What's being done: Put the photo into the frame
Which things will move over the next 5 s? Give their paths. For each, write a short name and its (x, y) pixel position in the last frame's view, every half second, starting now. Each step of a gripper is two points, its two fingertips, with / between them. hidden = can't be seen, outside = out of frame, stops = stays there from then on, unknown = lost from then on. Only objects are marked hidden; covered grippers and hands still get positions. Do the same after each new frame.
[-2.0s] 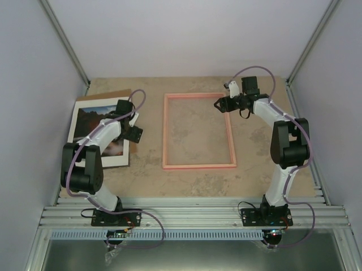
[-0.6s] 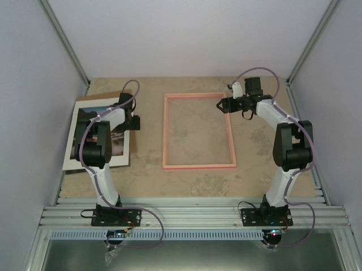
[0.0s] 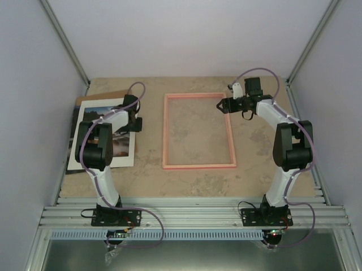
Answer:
white mat border: (105, 133) (107, 133) (107, 133) (108, 133) (112, 133) (119, 134) (122, 131) (129, 121) (147, 113) (155, 104) (163, 102)
robot's left gripper: (130, 128)/(136, 128) (132, 124)/(137, 124) (132, 122)/(145, 121) (131, 128)/(139, 124) (136, 127)/(141, 124) (145, 129)/(149, 126) (148, 128)/(148, 128) (150, 110)/(150, 110) (168, 106)/(168, 106) (176, 99)/(176, 99) (167, 100)/(174, 100)
robot's right gripper: (218, 106)/(228, 104) (217, 105)/(227, 103) (214, 105)/(223, 103) (214, 108)/(223, 105) (214, 108)/(223, 105) (214, 106)/(223, 103) (213, 106)/(223, 103) (197, 102)/(204, 98) (181, 97)/(186, 96) (178, 98)/(179, 97) (188, 97)/(188, 97)

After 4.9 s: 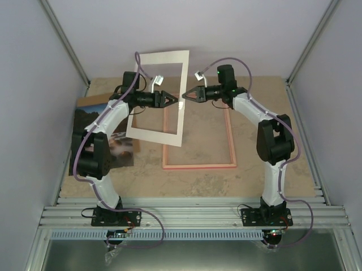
white mat border: (159, 98) (183, 121) (193, 130) (197, 130) (197, 133) stops
robot's left gripper: (172, 100)/(177, 100) (152, 102)/(164, 102) (147, 108)/(162, 108) (147, 109)/(161, 109) (146, 111)/(161, 112) (145, 112)/(160, 113) (138, 111)/(154, 112) (134, 111)/(151, 113) (133, 112)/(150, 113) (123, 116)/(141, 119) (112, 144)/(126, 158)
robot's right gripper: (183, 96)/(183, 96) (208, 113)/(208, 113) (222, 125)/(222, 125) (226, 122)/(226, 122) (224, 126)/(224, 126) (222, 126)/(224, 126) (228, 119)/(234, 118) (229, 142)/(231, 141) (228, 148)/(229, 146) (220, 130)/(224, 124) (216, 90)/(226, 77)

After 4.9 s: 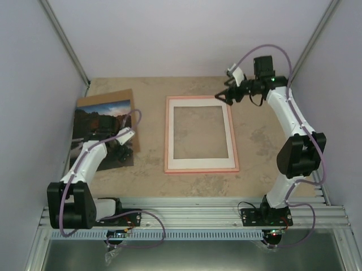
sunset landscape photo: (102, 137) (102, 137) (102, 133) (102, 132) (102, 132) (102, 132) (104, 130) (107, 128) (118, 127) (134, 129) (139, 131)
robot's left gripper: (112, 141)/(128, 154) (110, 157)/(120, 176) (110, 148)/(117, 163) (117, 154)/(119, 161) (121, 159)/(121, 160) (117, 151)/(121, 164) (123, 154)/(124, 156) (124, 145)/(124, 145) (127, 135)/(127, 135) (131, 139)/(131, 139) (132, 142)/(132, 142)
robot's right gripper: (216, 96)/(225, 84) (224, 53)/(231, 50) (247, 19)/(245, 20) (257, 12)/(253, 14) (252, 21)/(248, 22) (245, 37)/(243, 37) (244, 38)/(243, 39) (239, 51)/(241, 49) (212, 97)/(218, 81) (179, 129)/(177, 107) (162, 139)/(157, 119)

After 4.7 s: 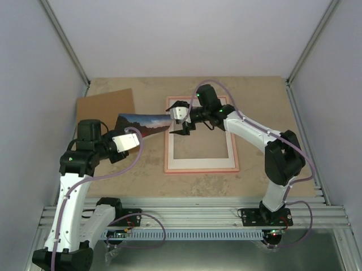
sunset landscape photo: (139, 130) (139, 131) (139, 132) (137, 123) (159, 125) (187, 128) (200, 129) (199, 131) stops
robot's left gripper: (132, 141)/(132, 141) (132, 142)/(132, 142) (128, 135)/(132, 142) (64, 83)/(99, 85) (63, 82)/(96, 80) (89, 99)/(116, 100) (94, 103)/(120, 104) (97, 106)/(122, 107) (98, 106)/(123, 107) (94, 104)/(119, 105) (108, 123)/(129, 127)
robot's right gripper: (170, 133)/(167, 111) (157, 139)/(153, 125) (155, 135)/(155, 135) (163, 124)/(163, 124) (182, 109)/(182, 109) (208, 110)/(208, 110) (219, 118)/(220, 118) (216, 120)/(216, 120) (214, 119)/(221, 122) (223, 113)/(236, 115) (211, 114)/(221, 110)

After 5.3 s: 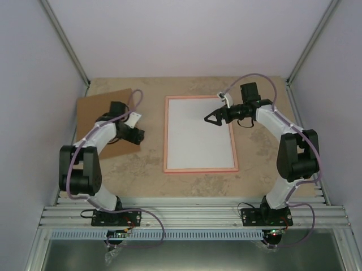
pink picture frame: (199, 134) (207, 133) (213, 132) stops
sunset landscape photo: (199, 133) (207, 132) (213, 131) stops
brown backing board: (106, 125) (106, 125) (106, 125) (106, 125) (106, 125) (106, 125) (106, 125) (108, 124) (111, 122) (119, 121) (126, 122)
robot's left gripper: (128, 132)/(143, 138) (154, 131)/(161, 137) (155, 121)/(167, 129) (100, 121)/(119, 121) (76, 135)/(96, 129) (71, 145)/(90, 137) (76, 146)/(93, 138) (74, 147)/(92, 139) (78, 141)/(93, 136) (92, 131)/(104, 132) (97, 135)/(109, 136)
robot's right gripper: (205, 119)/(213, 114) (214, 115)/(221, 111) (214, 116)/(221, 112) (211, 117)/(217, 114) (190, 123)/(197, 118) (191, 123)/(197, 118) (191, 124)/(197, 119) (191, 124)/(197, 120) (191, 125)/(197, 120) (178, 129)/(185, 124) (153, 129)/(165, 127)

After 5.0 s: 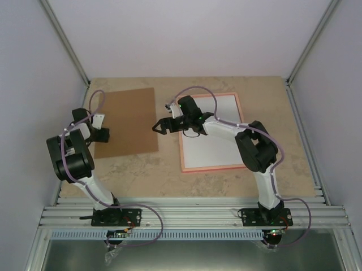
brown backing board: (126, 123) (127, 123) (129, 124) (131, 125) (131, 125) (131, 125) (130, 125) (139, 120) (155, 128) stops
robot's left gripper: (97, 135)/(109, 136) (99, 137)/(111, 138) (104, 136)/(115, 138) (109, 137)/(120, 138) (102, 138)/(116, 137) (95, 136)/(110, 133) (100, 134)/(112, 133) (112, 134)/(123, 133) (136, 134)/(145, 135) (139, 135)/(148, 135) (139, 135)/(148, 135)
robot's right gripper: (153, 129)/(165, 126) (148, 128)/(162, 129) (150, 129)/(158, 132) (147, 115)/(151, 118) (155, 121)/(166, 124) (151, 126)/(163, 128) (147, 125)/(159, 129) (154, 111)/(165, 115) (175, 126)/(185, 130) (183, 122)/(193, 126) (181, 129)/(190, 132)

